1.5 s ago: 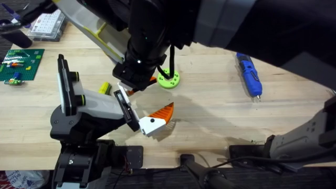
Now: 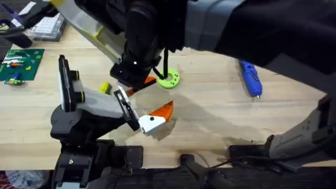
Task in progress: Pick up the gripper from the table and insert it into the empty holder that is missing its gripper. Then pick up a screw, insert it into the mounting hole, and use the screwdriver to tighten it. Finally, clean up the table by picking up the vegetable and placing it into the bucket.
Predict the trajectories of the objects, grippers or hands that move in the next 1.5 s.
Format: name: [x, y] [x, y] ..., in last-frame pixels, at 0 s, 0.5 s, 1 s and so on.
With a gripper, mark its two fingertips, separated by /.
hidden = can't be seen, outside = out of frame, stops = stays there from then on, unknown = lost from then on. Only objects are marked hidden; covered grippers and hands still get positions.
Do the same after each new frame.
right gripper: [121, 60]/[125, 51] [121, 62]/[127, 51] [120, 70]/[131, 44] [119, 74]/[134, 39]

